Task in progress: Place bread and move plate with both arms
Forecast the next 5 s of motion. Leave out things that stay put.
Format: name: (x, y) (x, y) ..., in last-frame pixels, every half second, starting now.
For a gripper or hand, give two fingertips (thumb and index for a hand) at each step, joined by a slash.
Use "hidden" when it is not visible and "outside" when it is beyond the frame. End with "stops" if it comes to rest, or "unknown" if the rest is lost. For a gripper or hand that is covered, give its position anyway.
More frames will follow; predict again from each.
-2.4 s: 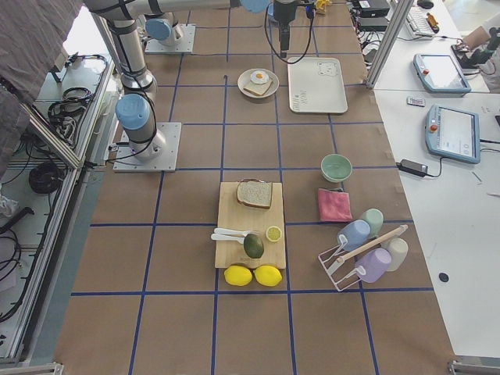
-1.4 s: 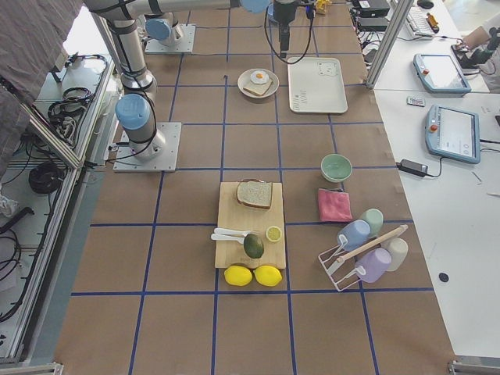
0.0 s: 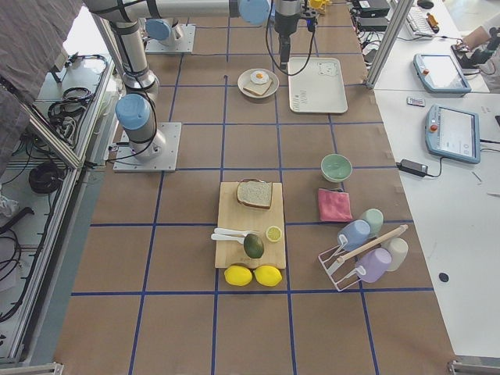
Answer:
top bread slice: (255, 194) (255, 194) (255, 194) (255, 194) (255, 194) (254, 195) (254, 196) (253, 198) (256, 186) (261, 163) (267, 139)
dark green avocado: (253, 245) (253, 245) (253, 245) (253, 245) (253, 245) (253, 247) (251, 250) (250, 254) stops
lemon half: (273, 234) (273, 234) (273, 234) (273, 234) (273, 234) (273, 235) (272, 239) (271, 242) stops
whole yellow lemon: (238, 276) (238, 276) (238, 276) (238, 276) (238, 276) (238, 277) (237, 281) (236, 284) stops
whole yellow lemon: (268, 276) (268, 276) (268, 276) (268, 276) (268, 276) (268, 277) (267, 281) (266, 285) stops
white plastic spoon: (231, 238) (231, 238) (231, 238) (231, 238) (231, 238) (231, 240) (229, 243) (228, 246) stops
operator's hand: (467, 48)/(460, 45) (467, 48)/(460, 45) (467, 48)/(460, 45) (467, 48)/(460, 45) (467, 48)/(460, 45) (467, 47)/(460, 44) (468, 45)/(461, 42) (468, 42)/(461, 40) (467, 40)/(460, 39) stops
robot's right gripper: (282, 55)/(283, 70) (283, 115)/(280, 131) (271, 165)/(268, 181) (265, 176)/(263, 193) (263, 179)/(261, 196) (259, 181)/(258, 197) (255, 184)/(254, 197) (253, 190)/(253, 196) (254, 190)/(253, 193) (256, 180)/(255, 182) (266, 140)/(266, 142)

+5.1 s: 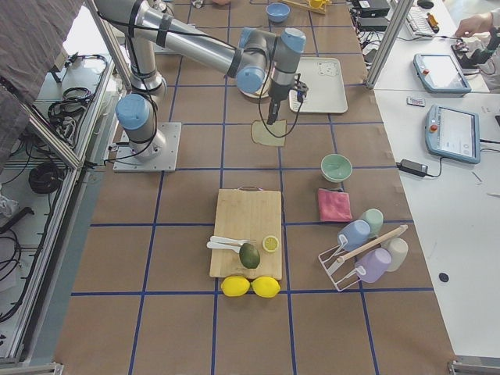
top bread slice: (269, 133) (263, 95) (260, 79) stops
robot's left gripper: outside outside outside outside outside outside outside outside outside outside (266, 6)/(267, 15)
robot's right gripper: (269, 123)/(269, 125) (265, 80)/(265, 81) (261, 68)/(260, 69) (259, 70)/(258, 71) (258, 71)/(258, 72) (264, 63)/(260, 71) (277, 58)/(274, 71) (286, 63)/(288, 79) (275, 48)/(279, 64) (271, 43)/(275, 59) (264, 45)/(268, 61)

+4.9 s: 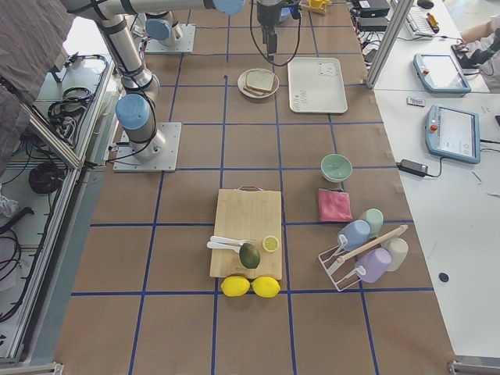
robot's left gripper: outside/(266, 8) (266, 27)/(269, 36) (265, 47)/(269, 57) (263, 59)/(267, 68) (262, 63)/(266, 71) (263, 60)/(267, 68) (256, 61)/(258, 69) (254, 64)/(256, 70) (254, 66)/(256, 71) (254, 68)/(255, 72) (255, 70)/(255, 71)

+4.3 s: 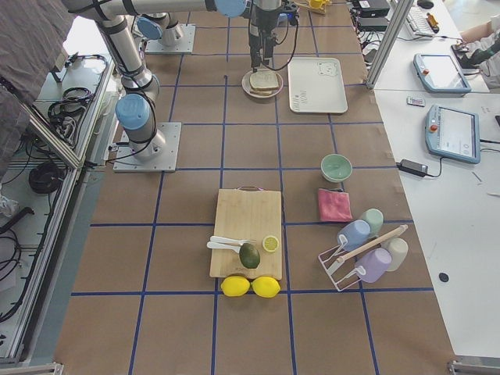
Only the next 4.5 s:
top bread slice: (264, 80) (262, 78) (266, 75) (271, 72) (282, 72) (297, 74) (312, 76) (316, 77) stops
round cream plate: (262, 84) (260, 81) (265, 78) (270, 75) (281, 75) (296, 78) (311, 80) (316, 80) stops
bottom bread slice: (262, 84) (260, 82) (265, 79) (270, 76) (281, 76) (296, 78) (311, 81) (316, 81) stops
robot's left gripper: (254, 67)/(255, 72) (254, 70)/(255, 71) (257, 69)/(258, 70) (261, 63)/(262, 64) (276, 55)/(277, 55) (298, 58)/(298, 58) (305, 65)/(305, 65) (301, 57)/(306, 61) (280, 28)/(287, 36) outside/(264, 5)

